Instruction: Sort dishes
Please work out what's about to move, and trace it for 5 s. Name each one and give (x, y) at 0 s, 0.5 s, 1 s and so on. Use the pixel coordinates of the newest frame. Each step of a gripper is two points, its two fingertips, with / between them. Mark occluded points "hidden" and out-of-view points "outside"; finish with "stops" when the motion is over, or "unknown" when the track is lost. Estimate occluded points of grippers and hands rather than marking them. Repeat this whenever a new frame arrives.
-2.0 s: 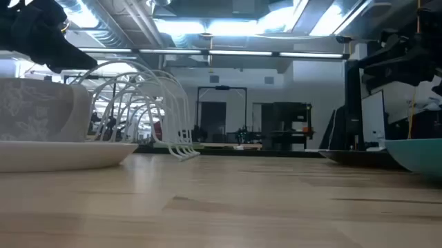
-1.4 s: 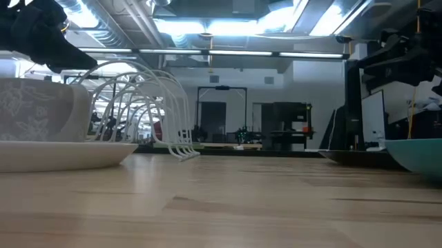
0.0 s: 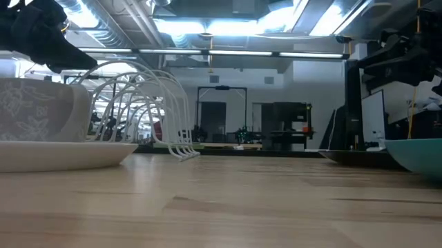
robot's left gripper: (99, 68)/(97, 65) (101, 61)/(102, 54) (100, 42)/(98, 32) (123, 16)/(118, 1) outside outside (71, 48)/(62, 36) (62, 62)/(54, 53) (71, 65)/(63, 57) (78, 91)/(65, 81) (49, 98)/(28, 88)

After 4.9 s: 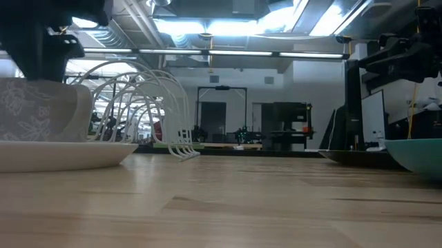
floral patterned mug: (40, 120) (41, 120) (78, 86) (125, 42) (237, 43) (262, 83) (248, 126) (240, 134) (240, 135) (242, 139) (242, 139)
robot's left gripper: (55, 95)/(35, 82) (36, 122)/(14, 123) (33, 123)/(31, 123) (104, 32)/(103, 31) (262, 29)/(262, 29) (274, 85)/(274, 85) (257, 125)/(258, 125) (249, 133)/(249, 133) (249, 133)/(250, 133) (248, 131)/(252, 131) (245, 107)/(249, 106)

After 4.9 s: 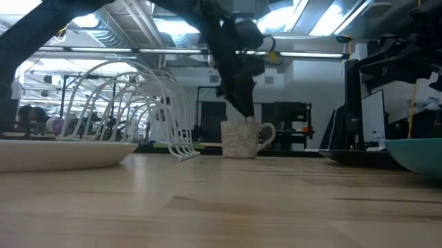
white plate: (50, 155) (50, 155) (50, 155) (50, 155) (50, 155) (50, 155) (50, 155) (50, 155) (50, 155) (64, 155) (81, 154)
robot's left gripper: (248, 115)/(251, 114) (207, 58)/(211, 52) outside (103, 8)/(106, 2) (53, 67)/(58, 66) (25, 112)/(33, 115) (15, 123)/(24, 126) (21, 131)/(32, 133) (30, 134)/(43, 136) (29, 143)/(41, 147) (28, 152)/(40, 156)
robot's right gripper: (365, 65)/(359, 62) (365, 66)/(359, 63) (375, 68)/(366, 65) (379, 66)/(369, 64) (379, 65)/(369, 63) (379, 65)/(369, 64) (379, 66)/(369, 64) (379, 65)/(369, 63) (379, 65)/(369, 63) (379, 65)/(369, 63) (374, 41)/(365, 43)

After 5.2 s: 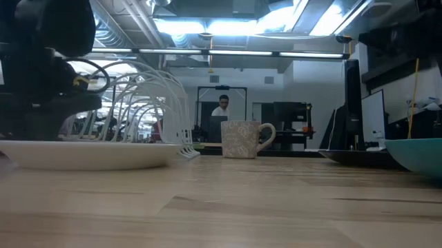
white plate: (88, 154) (121, 157) (138, 158) (146, 158) (148, 158) (147, 158) (139, 158) (134, 158) stops
robot's left gripper: (33, 155)/(46, 157) (57, 162)/(70, 161) (70, 162)/(83, 159) (76, 161)/(89, 158) (78, 161)/(91, 157) (78, 160)/(91, 156) (75, 161)/(89, 157) (70, 162)/(83, 158) (68, 162)/(81, 158) (71, 165)/(84, 161) (75, 172)/(90, 168)
robot's right gripper: (373, 27)/(365, 31) (366, 29)/(358, 36) (349, 56)/(343, 65) (321, 53)/(316, 64) (269, 102)/(269, 110) (251, 143)/(254, 148) (242, 146)/(245, 152) (240, 140)/(243, 148) (235, 139)/(240, 147) (236, 169)/(243, 176) (224, 169)/(231, 176)

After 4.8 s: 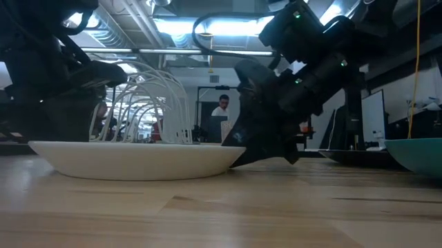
white plate: (137, 159) (135, 159) (135, 155) (139, 144) (138, 137) (131, 131) (123, 122) (117, 111) (110, 101) (155, 6) (167, 2)
robot's left gripper: (73, 174)/(88, 170) (75, 170)/(89, 166) (75, 163)/(89, 158) (91, 133)/(93, 131) (99, 111)/(101, 108) (95, 115)/(99, 112) (111, 115)/(119, 104) (115, 103)/(118, 98) (109, 75)/(111, 70) outside outside
robot's right gripper: (228, 172)/(234, 178) (219, 164)/(226, 171) (215, 144)/(221, 153) (220, 148)/(226, 156) (218, 145)/(223, 153) (216, 141)/(220, 149) (204, 124)/(209, 133) (205, 122)/(208, 130) (223, 74)/(225, 79) (255, 1)/(255, 7) outside

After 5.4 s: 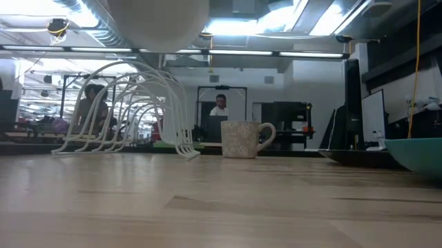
white plate: (158, 6) (157, 14) (160, 19) (162, 24) (164, 30) (166, 54) (156, 94) (155, 100) (155, 106) (153, 113) (149, 116)
robot's left gripper: outside outside (142, 8)/(142, 9) (139, 15)/(139, 17) (152, 10)/(153, 12) (157, 35)/(157, 37) (156, 73)/(156, 74) (156, 83)/(155, 84) (154, 84)/(154, 85) (152, 70)/(152, 71) (155, 42)/(157, 41)

